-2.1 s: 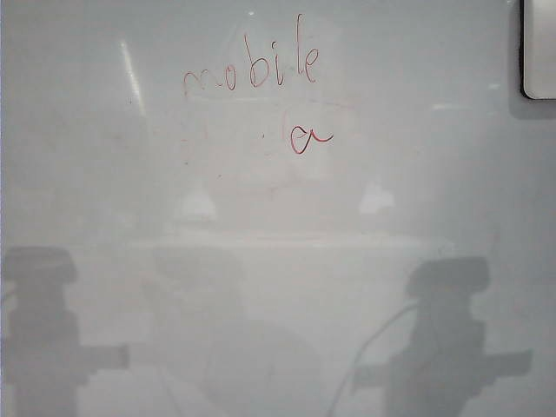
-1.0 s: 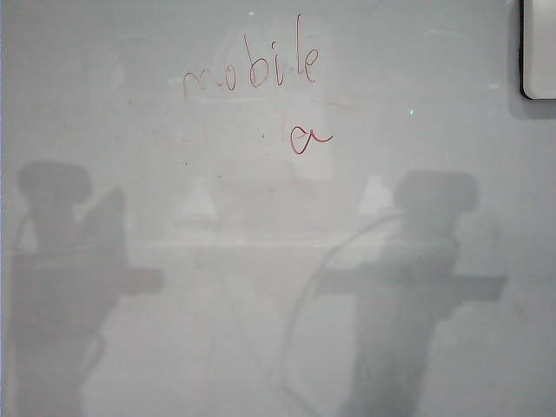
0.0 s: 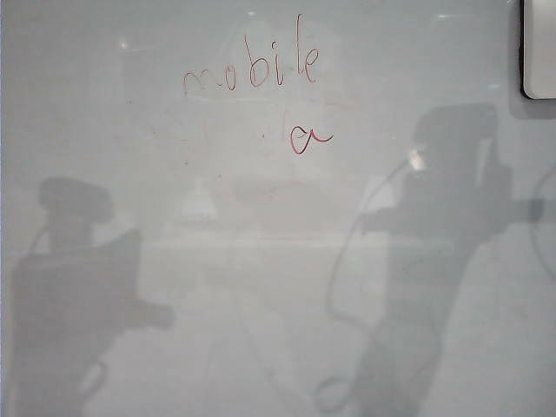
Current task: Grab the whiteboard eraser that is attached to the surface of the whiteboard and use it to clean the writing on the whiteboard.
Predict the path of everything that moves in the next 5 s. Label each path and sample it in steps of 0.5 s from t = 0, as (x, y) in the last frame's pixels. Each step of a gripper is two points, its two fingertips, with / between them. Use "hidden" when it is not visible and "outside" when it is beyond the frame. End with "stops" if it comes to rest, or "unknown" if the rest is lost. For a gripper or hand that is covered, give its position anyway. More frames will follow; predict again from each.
white whiteboard eraser: (551, 42) (551, 42) (551, 42) (551, 42) (551, 42) (544, 36) (490, 15) (359, 2) (288, 38) (215, 75) (224, 84)
robot's right gripper: outside outside outside (540, 21)/outside (538, 32)/outside (547, 28)/outside outside outside (293, 55)/(332, 25) (194, 85)/(237, 63) (207, 98)/(249, 71)

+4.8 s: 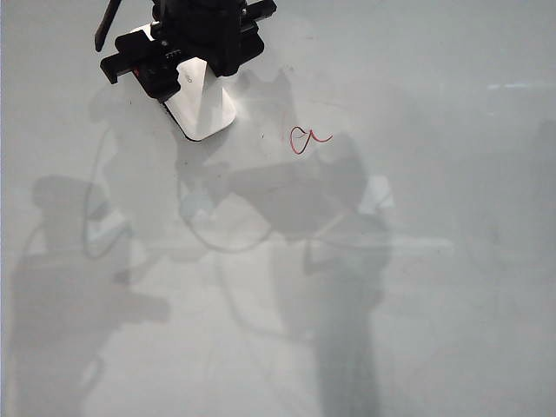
white whiteboard eraser: (180, 82) (285, 87) (356, 95) (316, 151) (289, 107) (227, 59) (200, 173) (376, 38) hidden (541, 54) (541, 54)
robot's right gripper: (176, 89)/(220, 68) (275, 85)/(316, 53) (347, 106)/(387, 74) (300, 184)/(335, 153) (299, 114)/(334, 78) (217, 65)/(250, 31) (193, 206)/(222, 170) (326, 30)/outside outside (551, 37)/outside (522, 61)/outside

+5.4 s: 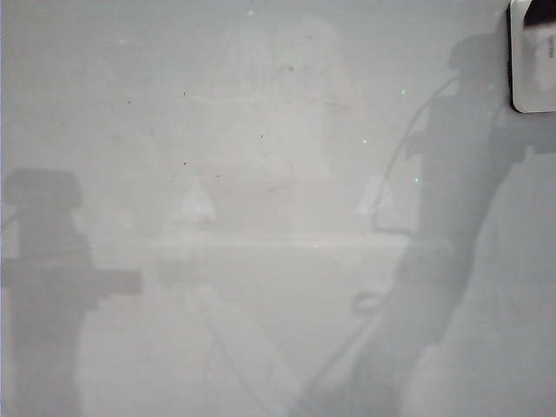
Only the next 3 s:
robot's right gripper: (547, 9)/outside outside outside outside outside outside outside

